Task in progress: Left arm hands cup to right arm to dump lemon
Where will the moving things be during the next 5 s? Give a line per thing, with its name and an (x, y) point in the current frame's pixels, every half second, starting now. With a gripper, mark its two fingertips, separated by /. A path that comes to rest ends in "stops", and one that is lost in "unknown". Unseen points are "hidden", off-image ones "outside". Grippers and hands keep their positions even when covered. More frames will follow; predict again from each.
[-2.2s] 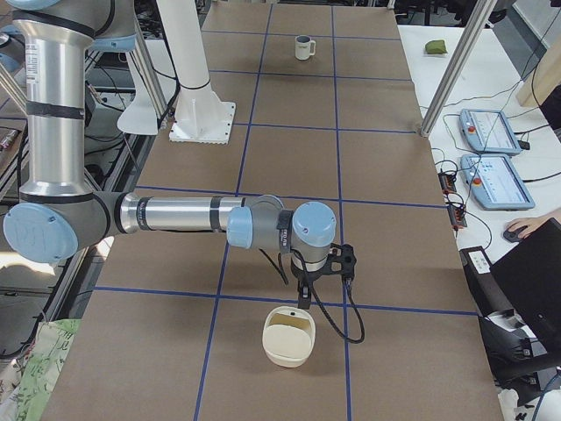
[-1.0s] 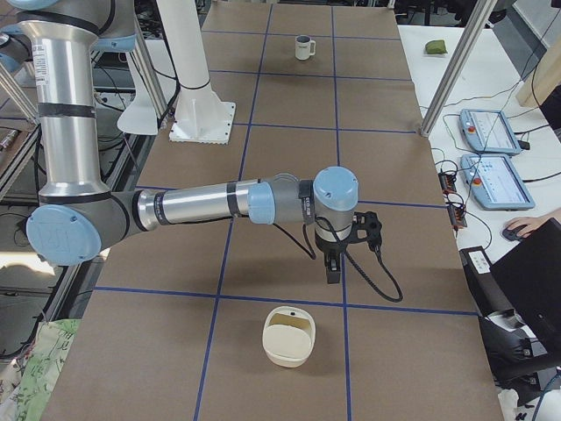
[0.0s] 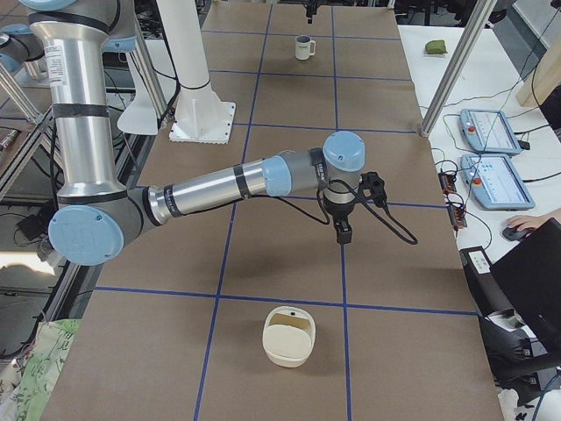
white mug: (304, 47) (304, 47) (305, 47) (306, 47) (307, 47) (312, 44) (330, 38) (340, 44) (343, 58) (347, 73) (347, 79)
robot's left gripper: (314, 18)/(310, 27) (311, 29)/(306, 37) (311, 34)/(307, 42) (311, 38)/(307, 44) (308, 42)/(308, 42) (314, 37)/(314, 37) (332, 28)/(332, 29) (348, 33)/(348, 34) (351, 51)/(352, 51) (347, 67)/(348, 67) (348, 72)/(348, 72)
robot's right gripper: (333, 212)/(341, 240) (335, 206)/(344, 233) (336, 203)/(346, 230) (337, 202)/(347, 228) (339, 197)/(350, 223) (341, 192)/(354, 217) (353, 159)/(368, 180) (347, 125)/(360, 140) (333, 101)/(347, 113) (321, 97)/(334, 104) (318, 96)/(331, 100)

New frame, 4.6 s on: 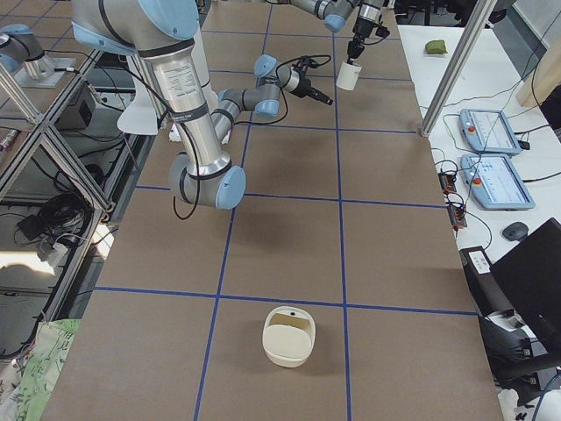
white mug: (348, 75) (347, 79) (344, 81) (344, 82) (344, 83) (340, 86) (336, 88) (335, 90) stops
robot's left gripper: (348, 69)/(348, 69) (347, 73)/(348, 73) (342, 76)/(342, 76) (344, 77)/(345, 77) (341, 81)/(341, 81) (336, 81)/(337, 81) (335, 83)/(335, 83) (333, 85)/(333, 85) stops

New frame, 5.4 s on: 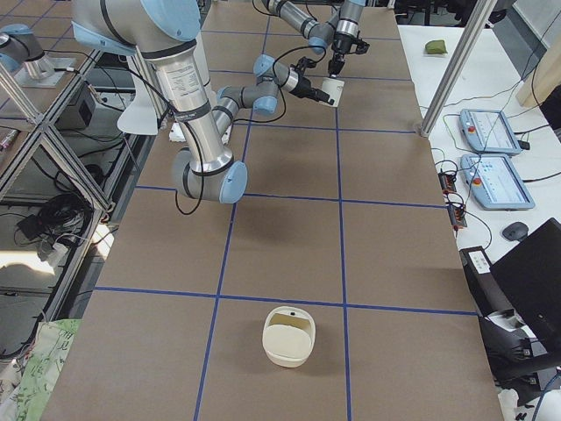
white mug: (331, 92) (331, 93) (330, 93) (332, 94) (342, 97) (353, 101) (346, 127) (339, 159) (328, 201) (308, 228) (288, 255)
robot's left gripper: (330, 87)/(330, 87) (330, 87)/(330, 87) (330, 87)/(330, 87) (327, 87)/(330, 87) (326, 85)/(332, 84) (331, 82)/(338, 81) (339, 79)/(346, 79) (362, 73)/(369, 73) (372, 63)/(376, 66) (368, 60)/(371, 63) (367, 60)/(370, 64)
robot's right gripper: (322, 101)/(334, 103) (322, 101)/(334, 104) (323, 100)/(334, 103) (323, 100)/(334, 103) (326, 102)/(336, 105) (344, 109)/(355, 113) (344, 128)/(352, 138) (329, 159)/(336, 175) (321, 200)/(327, 223) (299, 226)/(301, 253) (278, 239)/(278, 266)

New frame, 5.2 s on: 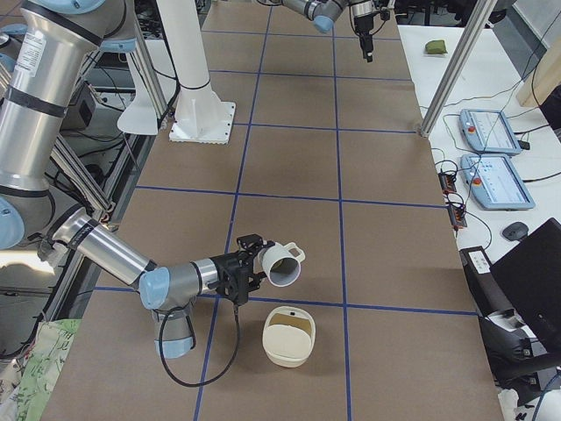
white mug: (281, 264) (282, 270) (285, 277) (289, 283) (289, 285) (288, 287) (289, 285) (293, 279) (293, 270) (290, 258) (288, 247)
robot's right gripper: (275, 244)/(273, 270) (277, 250)/(271, 273) (286, 259)/(276, 276) (292, 266)/(281, 275) (295, 275)/(284, 275) (294, 279)/(283, 271) (297, 278)/(286, 264) (300, 273)/(288, 256) (303, 264)/(291, 251) (298, 234)/(288, 238) (283, 225)/(279, 245)

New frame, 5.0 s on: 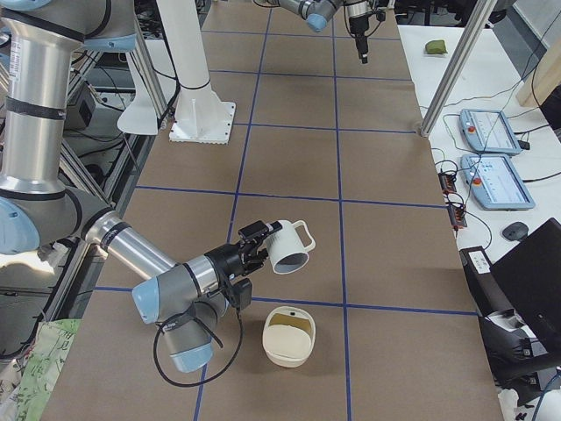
white mug: (288, 246) (293, 250) (328, 246) (363, 242) (376, 210) (377, 165) (377, 124) (365, 111) (354, 98) (343, 87) (342, 85)
robot's left gripper: (363, 61)/(365, 65) (361, 61)/(364, 65) (360, 62)/(362, 66) (357, 64)/(360, 67) (355, 64)/(359, 67) (350, 65)/(357, 67) (347, 65)/(354, 66) (345, 63)/(353, 62) (341, 65)/(350, 63) (337, 68)/(346, 65) (335, 70)/(344, 68)
robot's right gripper: (282, 225)/(278, 246) (264, 235)/(268, 263) (287, 246)/(294, 277) (339, 241)/(350, 269) (379, 219)/(394, 240) (384, 162)/(398, 172) (367, 130)/(378, 134) (350, 109)/(359, 110) (340, 102)/(348, 101) (338, 98)/(345, 96) (338, 96)/(345, 94)

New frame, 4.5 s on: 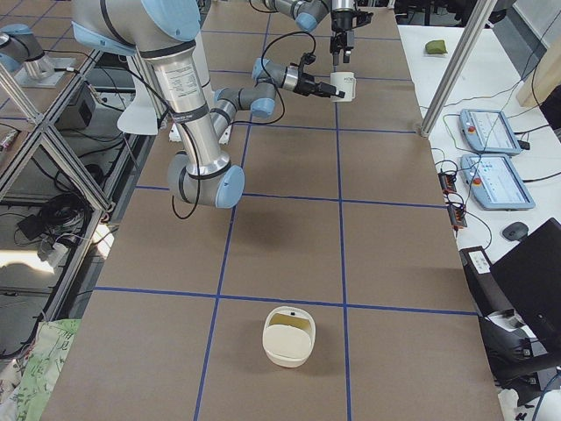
white mug: (343, 87) (342, 85) (342, 84) (341, 81) (341, 81) (340, 81) (339, 82) (351, 70) (365, 56) (367, 45) (363, 35)
robot's left gripper: (337, 67)/(346, 65) (335, 69)/(344, 68) (334, 71)/(343, 70) (332, 74)/(340, 73) (331, 78)/(336, 78) (332, 79)/(334, 79) (333, 79)/(334, 79) (339, 75)/(339, 75) (358, 53)/(359, 52) (372, 41)/(372, 41) (375, 29)/(375, 29)
robot's right gripper: (338, 98)/(345, 96) (338, 96)/(345, 95) (337, 94)/(344, 93) (337, 92)/(344, 90) (337, 91)/(344, 90) (336, 92)/(343, 90) (335, 92)/(343, 90) (334, 93)/(342, 91) (334, 94)/(342, 92) (341, 92)/(350, 94) (366, 105)/(379, 114)

